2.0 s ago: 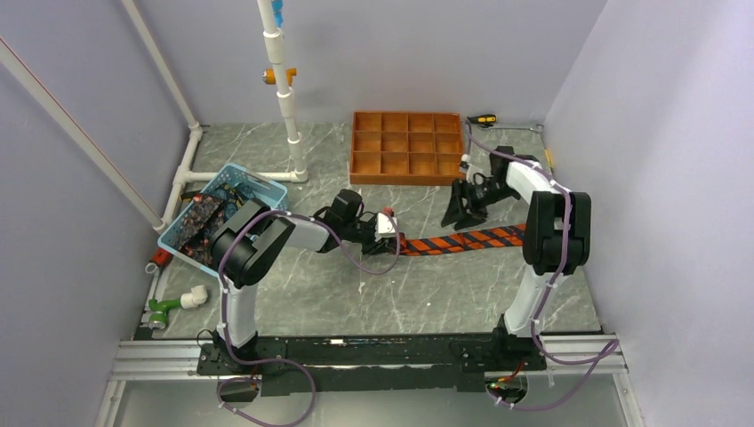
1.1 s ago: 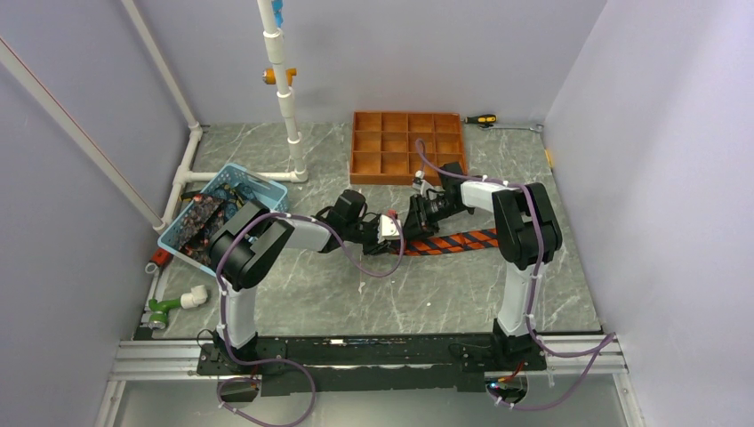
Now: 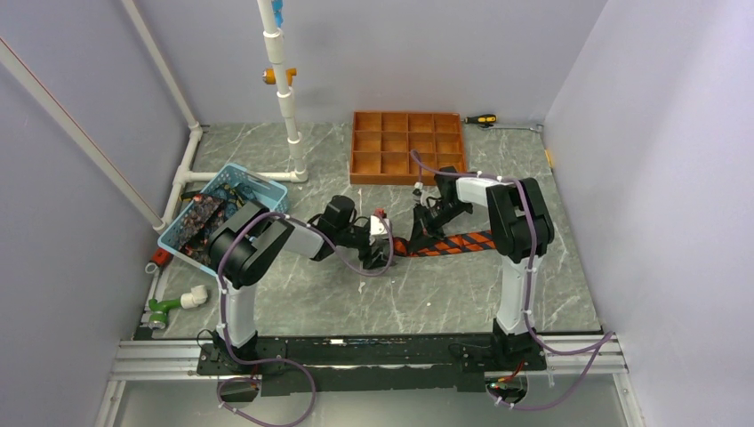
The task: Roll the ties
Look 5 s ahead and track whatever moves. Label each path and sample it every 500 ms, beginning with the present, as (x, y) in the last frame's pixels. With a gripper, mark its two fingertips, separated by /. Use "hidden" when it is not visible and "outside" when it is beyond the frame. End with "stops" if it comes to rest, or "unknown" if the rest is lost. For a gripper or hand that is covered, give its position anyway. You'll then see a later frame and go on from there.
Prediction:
robot's left gripper: (394, 241)/(395, 263) (409, 242)/(409, 262) (411, 246)/(411, 255) (407, 245)/(407, 254) (403, 241)/(404, 250) (401, 239)/(402, 248) (401, 239)/(402, 248) (401, 239)/(403, 248) (404, 236)/(406, 249) (413, 236)/(414, 250) (417, 238)/(417, 248)
robot's right gripper: (409, 252)/(409, 252) (409, 252)/(409, 252) (408, 252)/(411, 253) (426, 233)/(433, 237) (421, 236)/(428, 239) (399, 235)/(407, 239) (398, 235)/(404, 241) (402, 237)/(402, 238) (408, 240)/(408, 241) (418, 243)/(418, 243) (417, 242)/(418, 243)

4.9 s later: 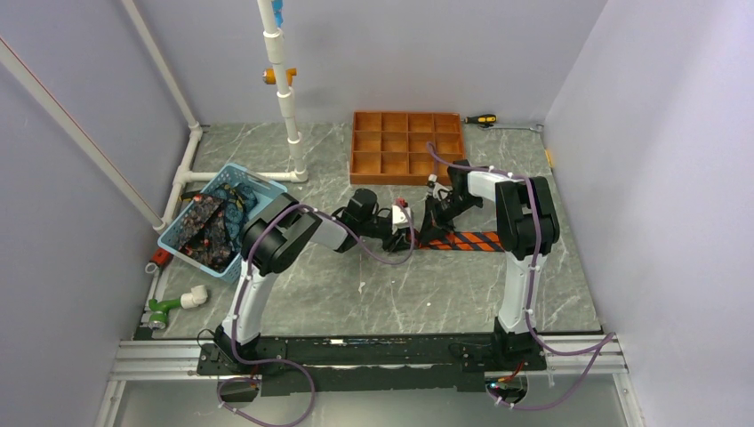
robot's right gripper: (418, 242)/(418, 243) (423, 238)/(433, 243) (416, 236)/(416, 237) (428, 241)/(428, 241) (427, 244)/(427, 244) (422, 246)/(423, 246) (424, 239)/(435, 244) (412, 233)/(418, 237) stops

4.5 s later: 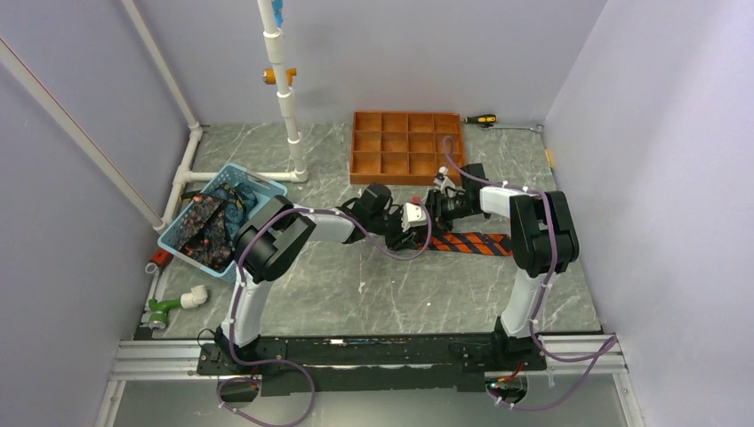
robot's right gripper: (410, 231)/(415, 234) (411, 232)/(416, 234) (411, 229)/(420, 235) (412, 233)/(414, 234) (414, 235)/(414, 235) (419, 236)/(419, 236) (421, 238)/(422, 238) (422, 239)/(431, 242) (416, 238)/(423, 243) stops

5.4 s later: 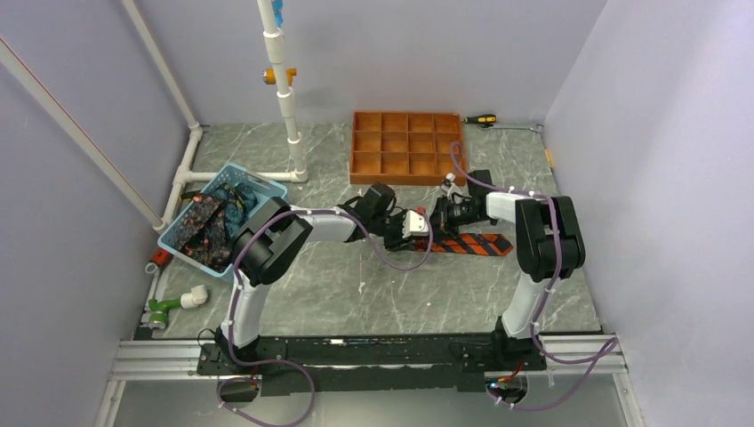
orange and navy striped tie: (462, 243) (459, 243) (456, 243) (441, 239) stops
robot's left gripper: (414, 238)/(413, 250) (415, 237)/(415, 255) (419, 239)/(420, 248) (395, 239)/(397, 248) (396, 238)/(398, 248) (397, 235)/(399, 250) (407, 234)/(409, 250) (414, 235)/(416, 245) (410, 238)/(411, 250) stops
robot's right gripper: (418, 237)/(419, 238) (421, 238)/(421, 239) (419, 238)/(420, 239) (401, 233)/(410, 238) (401, 231)/(409, 234) (407, 237)/(407, 237) (415, 239)/(416, 239) (415, 238)/(415, 238) (425, 234)/(434, 237) (413, 241)/(418, 243) (415, 237)/(422, 241)

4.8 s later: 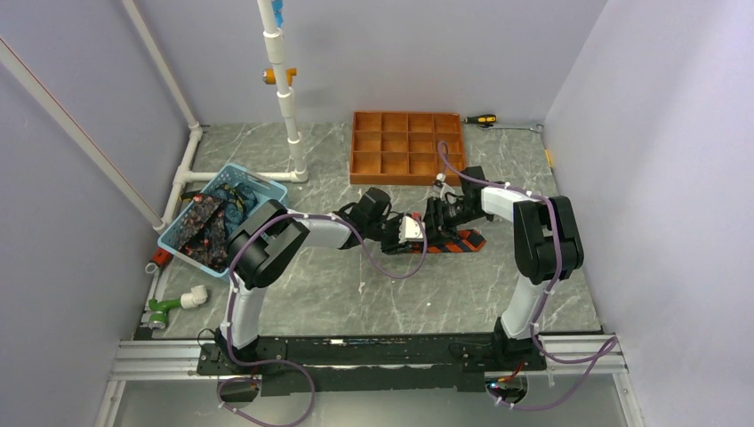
orange and navy striped tie: (445, 242) (445, 241) (444, 241) (445, 240) (436, 239) (429, 238) (430, 237) (429, 237) (427, 238) (431, 237) (430, 244)
robot's right gripper: (414, 240)/(421, 243) (417, 239)/(417, 240) (429, 245)/(429, 246) (430, 246)/(430, 247) (415, 246)/(417, 247) (416, 239)/(429, 242) (408, 235)/(412, 237) (412, 238)/(413, 238) (422, 239)/(422, 239) stops

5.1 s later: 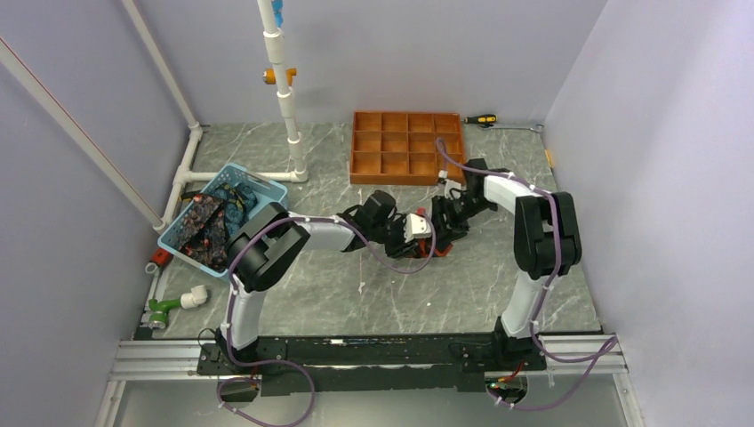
robot's left gripper: (413, 244)/(414, 254) (412, 244)/(413, 254) (413, 245)/(414, 255) (416, 241)/(418, 261) (430, 237)/(432, 256) (430, 241)/(431, 252) stops
robot's right gripper: (427, 241)/(437, 243) (420, 240)/(428, 244) (418, 244)/(422, 246) (429, 249)/(429, 249) (436, 247)/(436, 247) (435, 247)/(437, 247) (442, 235)/(458, 248) (426, 232)/(436, 246) (428, 238)/(434, 247) (428, 238)/(432, 244) (423, 229)/(433, 248)

